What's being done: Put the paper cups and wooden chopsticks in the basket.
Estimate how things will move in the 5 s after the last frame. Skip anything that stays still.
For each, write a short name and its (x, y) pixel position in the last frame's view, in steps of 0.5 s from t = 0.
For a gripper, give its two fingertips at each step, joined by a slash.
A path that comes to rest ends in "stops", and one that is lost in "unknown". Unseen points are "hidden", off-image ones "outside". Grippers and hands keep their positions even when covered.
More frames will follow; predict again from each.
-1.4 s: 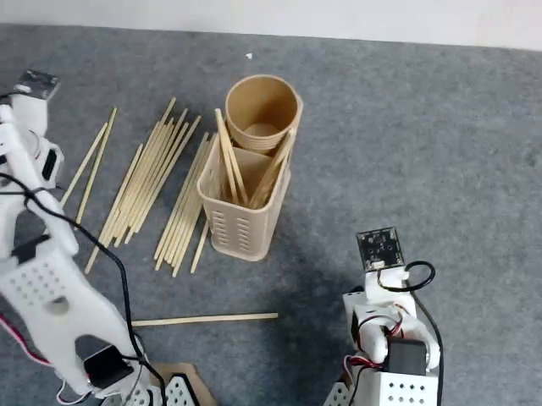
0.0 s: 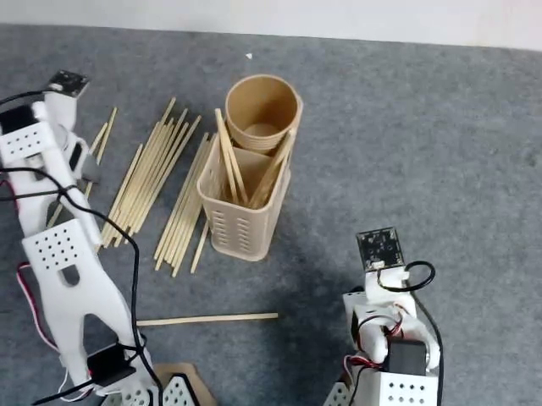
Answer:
wooden chopstick: (94, 168) (85, 146) (75, 123) (103, 99) (187, 73) (223, 80) (246, 94) (241, 128) (228, 167) stops
wooden chopstick: (75, 178) (70, 156) (66, 134) (96, 112) (181, 89) (216, 96) (238, 111) (234, 138) (222, 167) stops
left gripper: (68, 172)/(96, 182) (65, 151)/(86, 158) (63, 131)/(75, 135) (94, 105)/(105, 108) (178, 71)/(194, 76) (211, 90)/(226, 94) (231, 121)/(244, 126) (174, 122)/(196, 123) (97, 114)/(133, 112) (75, 191)/(98, 196) (86, 201)/(108, 209)

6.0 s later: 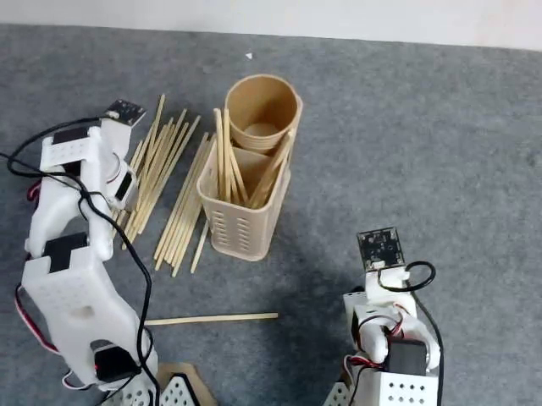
wooden chopstick: (117, 204) (111, 203) (110, 202) (107, 194) (113, 172) (101, 131) (131, 52) (156, 66) (180, 80) (204, 93) (213, 95)
wooden chopstick: (130, 183) (124, 183) (123, 182) (121, 176) (122, 162) (111, 105) (134, 30) (158, 42) (182, 55) (206, 68) (217, 85)
wooden chopstick: (138, 183) (132, 181) (131, 179) (129, 171) (126, 157) (116, 95) (135, 19) (160, 31) (185, 43) (210, 55) (223, 67)
wooden chopstick: (150, 153) (147, 152) (144, 150) (150, 145) (156, 143) (157, 143) (157, 143) hidden hidden hidden hidden
left gripper: (112, 203)/(131, 211) (102, 198)/(122, 207) (96, 193)/(117, 201) (104, 191)/(122, 199) (109, 172)/(118, 177) (103, 122)/(112, 125) (128, 52)/(140, 55) (151, 60)/(167, 63) (174, 67)/(195, 72) (196, 74)/(222, 80) (208, 92)/(230, 97)

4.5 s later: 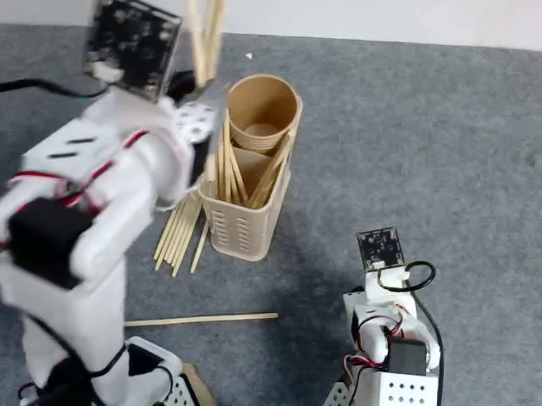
wooden chopstick: (204, 93) (213, 95) (221, 97) (222, 123) (221, 155) (219, 188) stops
wooden chopstick: (206, 68) (217, 85) (228, 102) (227, 126) (223, 150) (218, 175) stops
wooden chopstick: (210, 55) (223, 67) (236, 78) (236, 106) (232, 138) (229, 170) stops
left gripper: (196, 74)/(222, 80) (208, 92)/(230, 97) (220, 110)/(237, 114) (189, 127)/(208, 132) (147, 144)/(170, 150) (106, 161)/(131, 167) (116, 165)/(140, 171) (127, 168)/(149, 175) (131, 169)/(153, 176) (134, 169)/(155, 176) (137, 169)/(157, 177)

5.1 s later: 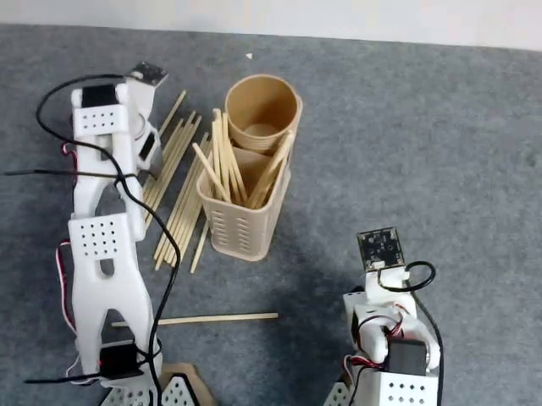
wooden chopstick: (154, 144) (154, 144) (158, 144) (145, 107) (175, 52) (201, 46) (216, 74) (228, 97) (237, 118) (235, 154) (232, 172)
wooden chopstick: (149, 176) (146, 175) (143, 167) (132, 148) (147, 140) (155, 139) stops
wooden chopstick: (151, 182) (146, 182) (144, 175) (134, 155) (153, 162) (166, 173) (171, 182) hidden hidden (173, 186) (173, 186)
left gripper: (138, 169)/(158, 177) (139, 169)/(159, 177) (142, 162)/(152, 168) (131, 131)/(141, 135) (164, 76)/(176, 80) (186, 81)/(199, 84) (192, 128)/(206, 132) (206, 143)/(222, 148) (227, 136)/(244, 142) (191, 115)/(218, 123) (126, 136)/(157, 142)

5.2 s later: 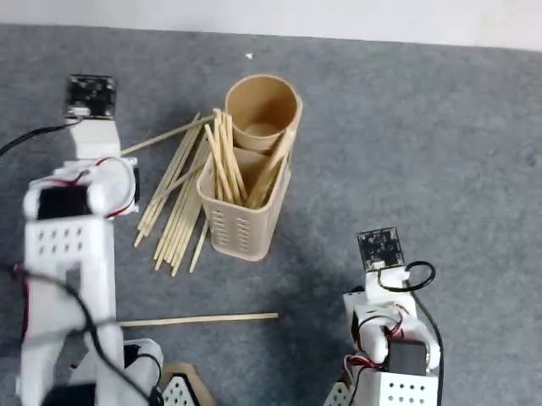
wooden chopstick: (173, 186) (173, 186) (177, 187) (178, 188) (178, 188) (180, 189) (179, 186) (176, 179) (176, 106) (212, 68) (236, 80)
wooden chopstick: (169, 171) (169, 171) (169, 171) (168, 171) (165, 172) (158, 173) (158, 173) (158, 173) (158, 173) hidden hidden
wooden chopstick: (175, 176) (175, 176) (175, 176) (176, 176) (177, 176) (179, 178) (180, 176) (181, 172) (184, 96) (217, 52) (241, 63)
left gripper: (103, 158)/(131, 162) (137, 169)/(163, 175) (149, 178)/(172, 185) (146, 178)/(168, 185) (144, 175)/(165, 184) (150, 176)/(171, 184) (156, 178)/(174, 186) (169, 184)/(180, 189) (167, 124)/(176, 127) (200, 85)/(215, 90) (225, 97)/(241, 105)

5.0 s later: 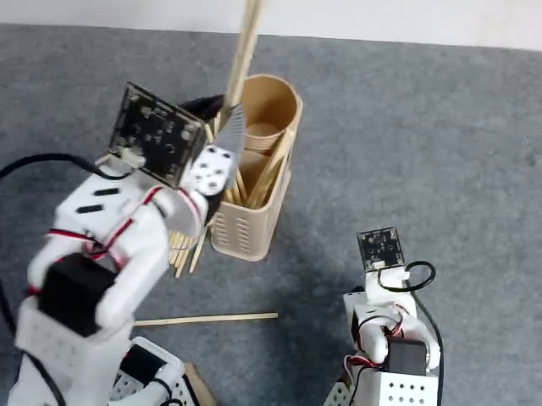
wooden chopstick: (236, 80) (248, 101) (233, 146) (219, 193) stops
wooden chopstick: (241, 63) (256, 88) (243, 134) (232, 176) stops
wooden chopstick: (185, 197) (185, 197) (185, 197) (185, 197) (184, 197) (181, 195) (172, 183) (163, 172) (146, 68) (199, 47) (253, 62)
wooden chopstick: (185, 206) (185, 206) (185, 206) (185, 206) (185, 206) (182, 203) (174, 188) (166, 174) (146, 79) (186, 154) (185, 216)
wooden chopstick: (190, 198) hidden hidden (190, 198) (190, 198) (188, 195) (177, 183) (166, 170) (152, 124) hidden hidden
left gripper: (225, 97)/(241, 105) (237, 121)/(252, 126) (203, 107)/(228, 114) (130, 104)/(164, 112) (119, 161)/(148, 167) (167, 202)/(188, 209) (162, 189)/(178, 195) (158, 175)/(167, 180) (135, 86)/(145, 90) (198, 36)/(213, 41) (250, 51)/(266, 57)

